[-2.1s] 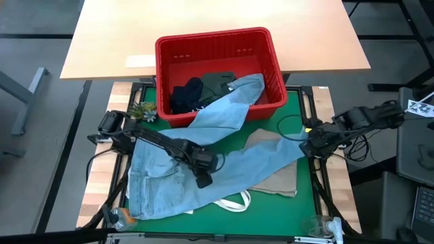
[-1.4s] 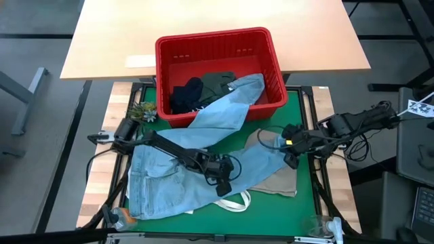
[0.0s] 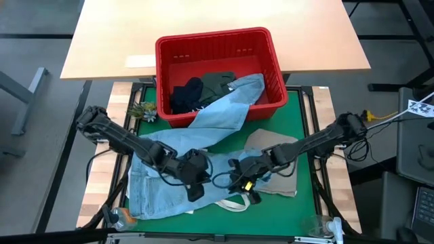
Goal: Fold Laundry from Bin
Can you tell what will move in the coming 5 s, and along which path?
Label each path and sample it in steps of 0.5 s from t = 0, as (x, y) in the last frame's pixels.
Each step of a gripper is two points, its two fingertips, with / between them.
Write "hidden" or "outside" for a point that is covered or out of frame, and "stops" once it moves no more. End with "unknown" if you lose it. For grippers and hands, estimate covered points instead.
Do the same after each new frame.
robot's left gripper: (210, 177)/(210, 181) (199, 182)/(200, 185) (200, 181)/(201, 185) (201, 179)/(202, 184) (203, 173)/(205, 178) (203, 175)/(205, 181) (204, 175)/(205, 180) (204, 174)/(205, 180) (204, 174)/(205, 180) (198, 173)/(199, 177) (184, 164)/(185, 168)
robot's right gripper: (229, 192)/(229, 192) (220, 196)/(220, 196) (220, 197)/(219, 193) (224, 199)/(218, 188) (230, 192)/(225, 181) (261, 192)/(255, 182) (261, 194)/(254, 186) (258, 197)/(251, 190) (254, 200)/(252, 198) (225, 185)/(225, 185) (208, 168)/(208, 168)

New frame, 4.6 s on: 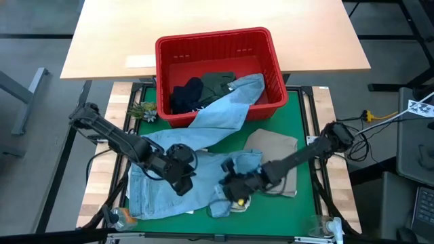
robot's left gripper: (194, 170)/(195, 174) (184, 167)/(185, 171) (188, 173)/(189, 177) (189, 172)/(190, 176) (189, 172)/(190, 176) (189, 172)/(190, 176) (189, 170)/(190, 174) (177, 166)/(179, 169) (171, 168)/(173, 171) (176, 170)/(178, 173) (189, 176)/(190, 179)
robot's right gripper: (220, 182)/(220, 182) (208, 168)/(208, 167) (228, 179)/(228, 179) (253, 196)/(250, 191) (260, 196)/(251, 188) (250, 199)/(245, 195) (235, 194)/(234, 194) (208, 169)/(207, 169) (194, 159)/(194, 158) (196, 161)/(193, 156) (210, 166)/(206, 159)

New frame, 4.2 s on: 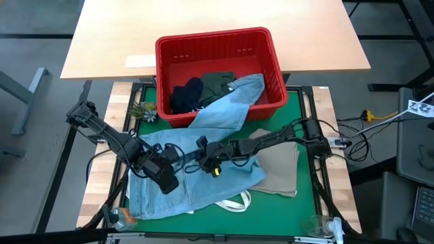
robot's left gripper: (174, 170)/(176, 173) (179, 170)/(180, 173) (194, 177)/(195, 181) (229, 165)/(230, 169) (246, 148)/(246, 154) (256, 141)/(257, 148) (253, 148)/(255, 155) (252, 152)/(253, 158) (253, 156)/(253, 156) (252, 152)/(252, 152) (249, 152)/(249, 153)
robot's right gripper: (195, 159)/(194, 158) (195, 157)/(193, 150) (230, 169)/(226, 162) (267, 180)/(267, 171) (275, 196)/(274, 187) (267, 194)/(267, 184) (266, 187)/(266, 178) (262, 182)/(263, 174) (260, 178)/(260, 174) (267, 188)/(267, 188) (267, 197)/(267, 196)

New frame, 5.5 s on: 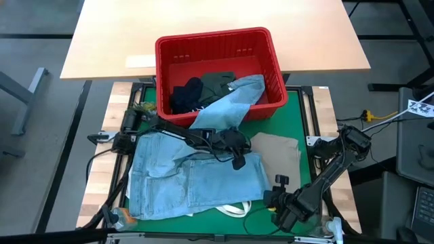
robot's left gripper: (251, 148)/(252, 152) (236, 154)/(237, 158) (218, 183)/(218, 187) (209, 194)/(209, 198) (207, 196)/(207, 199) (216, 193)/(216, 197) (218, 174)/(218, 177) (213, 177)/(213, 180) (214, 183)/(214, 186) (233, 187)/(234, 190) (262, 183)/(263, 187)
robot's right gripper: (268, 199)/(269, 193) (271, 192)/(272, 186) (261, 179)/(261, 174) (268, 180)/(268, 175) (272, 181)/(272, 176) (269, 178)/(269, 172) (264, 165)/(264, 160) (264, 163)/(263, 158) (263, 168)/(262, 165) (259, 157)/(259, 156) (259, 156)/(259, 156)

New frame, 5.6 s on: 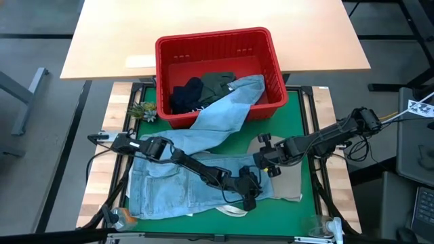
light blue jeans: (193, 165) (193, 163) (193, 163) (194, 163) (194, 163) (194, 163) (194, 163) (194, 163) (195, 163) (202, 164) (208, 164)
white tote bag: (178, 184) (178, 183) (179, 183) (180, 183) (180, 183) (180, 183) (180, 183) (180, 183) (181, 183) (186, 183) (191, 182)
robot's left gripper: (261, 190)/(262, 193) (261, 190)/(261, 194) (266, 189)/(266, 193) (258, 183)/(258, 187) (230, 173)/(229, 176) (205, 156)/(205, 161) (174, 147)/(175, 152) (175, 157)/(176, 161) (175, 160)/(176, 164) stops
robot's right gripper: (259, 154)/(259, 154) (258, 145)/(258, 145) (261, 145)/(261, 143) (266, 143)/(265, 137) (277, 155)/(277, 148) (273, 185)/(274, 179) (269, 177)/(273, 172) (267, 173)/(271, 169) (265, 177)/(269, 173) (270, 173)/(271, 172) (286, 169)/(286, 169)

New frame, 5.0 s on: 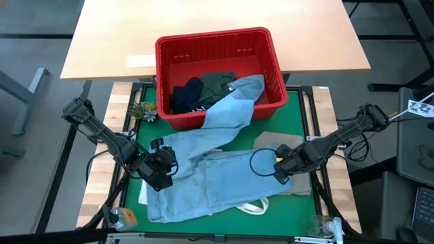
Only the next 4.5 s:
light blue jeans: (208, 164) (205, 164) (199, 162) (196, 161) stops
robot's left gripper: (176, 161)/(177, 165) (176, 161)/(177, 165) (177, 159)/(178, 163) (167, 155)/(168, 159) (165, 151)/(165, 155) (165, 151)/(166, 155) (164, 153)/(165, 157) (163, 170)/(164, 174) (184, 181)/(185, 184) (199, 180)/(200, 183)
robot's right gripper: (286, 169)/(286, 169) (260, 164)/(260, 163) (213, 179)/(213, 178) (182, 189)/(182, 189) (163, 199)/(163, 199) (162, 198)/(162, 197) (161, 200)/(161, 195) (175, 195)/(173, 188) (217, 149)/(217, 141) (255, 127)/(255, 120)

